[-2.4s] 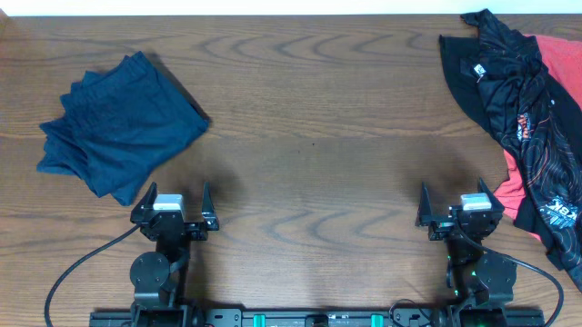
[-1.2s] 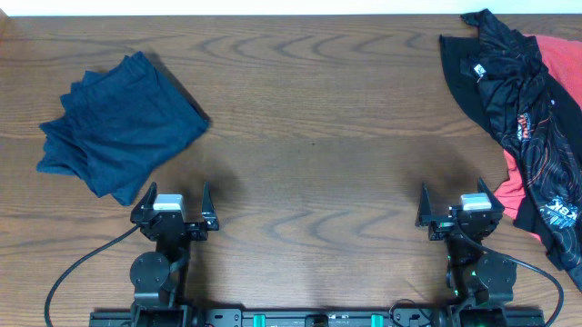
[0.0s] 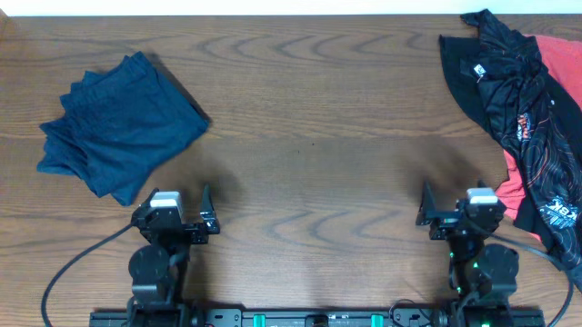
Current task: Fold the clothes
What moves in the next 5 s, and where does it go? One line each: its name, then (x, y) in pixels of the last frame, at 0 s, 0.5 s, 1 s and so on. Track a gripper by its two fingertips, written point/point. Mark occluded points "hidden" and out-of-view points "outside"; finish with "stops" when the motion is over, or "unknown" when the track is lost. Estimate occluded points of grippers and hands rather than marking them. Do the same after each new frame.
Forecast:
black patterned cycling jersey: (535, 136) (535, 136) (535, 136) (535, 136) (535, 133) (501, 136) (458, 137) (415, 138) (397, 139) stops
robot's left gripper: (159, 189)/(206, 188) (153, 170)/(202, 167) (161, 168)/(208, 165) (162, 169)/(208, 165) (164, 167)/(211, 164) (164, 167)/(211, 164) (164, 167)/(211, 164) (165, 167)/(211, 164) (214, 164)/(254, 163) (293, 181)/(329, 181) (344, 197)/(376, 201)
robot's right gripper: (427, 182)/(477, 181) (438, 152)/(490, 153) (460, 114)/(501, 117) (508, 115)/(540, 124) (527, 122)/(527, 122) (431, 119)/(431, 119) (350, 124)/(350, 124) (341, 87)/(368, 82) (437, 147)/(473, 155) (478, 152)/(514, 168) (477, 157)/(514, 173)

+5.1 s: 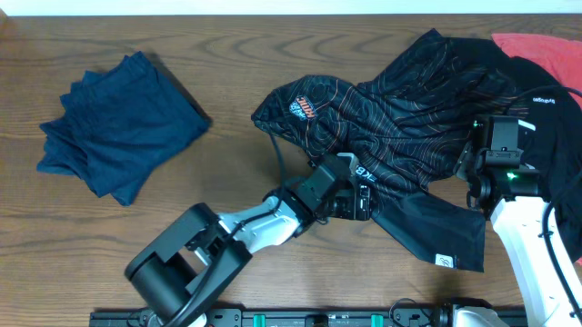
black patterned cycling jersey: (396, 139) (393, 139) (375, 137) (360, 136) (356, 135) (356, 136) (350, 137) (342, 139) stops
robot's left gripper: (349, 198)/(378, 202) (351, 189)/(352, 189) (308, 188)/(309, 188) (223, 176)/(263, 169) (240, 196)/(269, 190) (265, 201)/(267, 200) (229, 199)/(230, 199) (214, 203)/(215, 203) stops
robot's right gripper: (477, 157)/(514, 173) (477, 160)/(514, 176) (476, 161)/(514, 177) (476, 163)/(514, 179) (475, 164)/(513, 180) (474, 165)/(512, 181) (465, 170)/(502, 185) (448, 171)/(479, 183) (444, 153)/(467, 166) (454, 154)/(457, 155) (455, 154)/(475, 167)

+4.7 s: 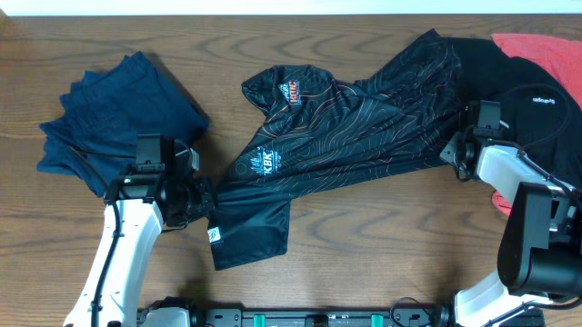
black patterned cycling jersey: (344, 138) (344, 139) (344, 140) (344, 141) (344, 140) (337, 136) (329, 131) (326, 129) (338, 101) (339, 34) (332, 45)
robot's left gripper: (213, 203)/(214, 202) (213, 203)/(214, 202) (213, 203)/(214, 202) (213, 202)/(214, 202) (213, 202)/(214, 202) (206, 177)/(207, 177) (156, 81)/(157, 81) (137, 69)/(138, 70) (187, 3)/(187, 3) outside (180, 57)/(181, 57)
robot's right gripper: (455, 153)/(474, 166) (453, 158)/(474, 172) (455, 161)/(478, 173) (455, 156)/(476, 169) (463, 160)/(465, 161) (477, 159)/(477, 159) (558, 94)/(558, 94) outside (524, 23)/(524, 23) outside (537, 66)/(537, 66)

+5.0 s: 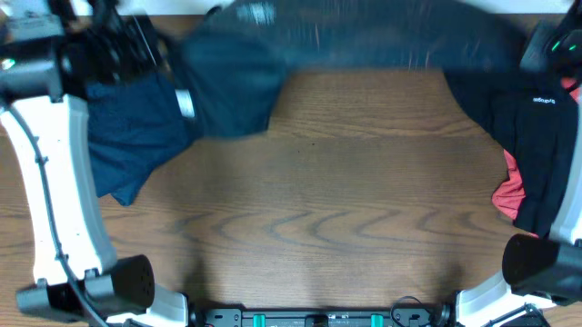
black patterned cycling jersey: (332, 45) (333, 81) (335, 117) (336, 153) (335, 149) (333, 145) (333, 145) (333, 145) (333, 145) (335, 140) (338, 132)
robot's left gripper: (180, 57)/(181, 57) (214, 185)/(215, 185) (212, 234)/(213, 234) (200, 240)/(201, 240) (195, 197)/(196, 197) (206, 192)/(207, 191) (213, 226)/(242, 218) (216, 238)/(244, 231) (237, 235)/(244, 234) (241, 212)/(241, 212) (210, 155)/(211, 155)
robot's right gripper: (537, 66)/(537, 66) (489, 183)/(489, 183) (473, 229)/(473, 229) (496, 232)/(496, 232) (499, 196)/(499, 196) (485, 171)/(485, 171) (483, 175)/(483, 175) (482, 176)/(482, 176) (482, 177)/(482, 177) (483, 176)/(483, 176) (486, 164)/(486, 164)

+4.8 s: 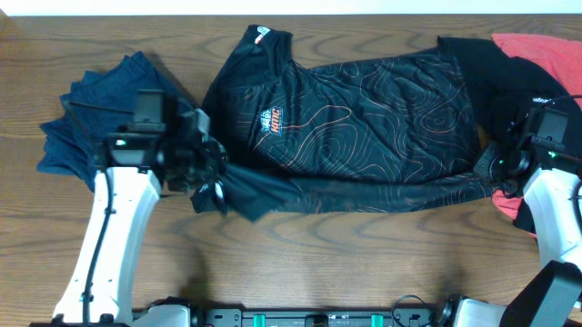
black patterned cycling jersey: (338, 133) (338, 130) (338, 129) (338, 128) (338, 128) (338, 128) (338, 128) (337, 133) (336, 144) (336, 157) (336, 157)
robot's left gripper: (220, 167)/(221, 167) (213, 155)/(214, 155) (215, 144)/(215, 144) (213, 139)/(214, 139) (212, 137)/(215, 136) (209, 154)/(230, 147) (219, 171)/(242, 168) (219, 196)/(241, 193) (200, 230)/(223, 224) (183, 207)/(215, 198) (189, 174)/(221, 166)
robot's right gripper: (485, 168)/(485, 168) (489, 156)/(489, 156) (488, 150)/(488, 150) (484, 144)/(484, 144) (483, 136)/(485, 137) (477, 149)/(485, 153) (472, 170)/(480, 174) (471, 177)/(479, 181) (476, 206)/(485, 210) (476, 194)/(497, 204) (490, 99)/(490, 99)

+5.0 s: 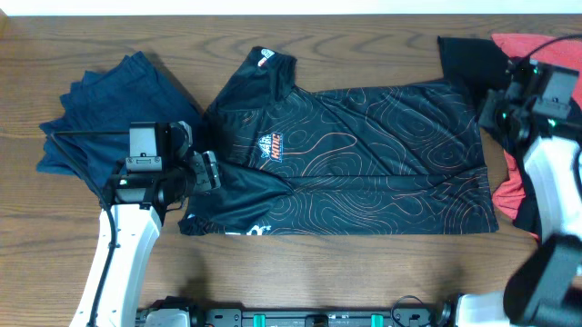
black garment with small white logo: (530, 129) (530, 129) (538, 135) (554, 144) (564, 149) (566, 152) (569, 156) stops
red garment: (544, 118) (544, 118) (549, 123) (562, 137) (570, 147) (571, 149) stops
robot's left gripper: (189, 174)/(221, 166) (191, 173)/(223, 165) (192, 173)/(224, 165) (192, 173)/(224, 165) (192, 168)/(223, 160) (193, 165)/(224, 158) stops
robot's right gripper: (490, 99)/(490, 99) (487, 96)/(487, 96) (508, 107)/(508, 107) (576, 137)/(576, 137) (493, 102)/(504, 108) (465, 82)/(485, 86) (457, 82)/(479, 85) (460, 89)/(466, 89) (464, 90)/(464, 90) (456, 86)/(476, 90) (445, 81)/(466, 85)

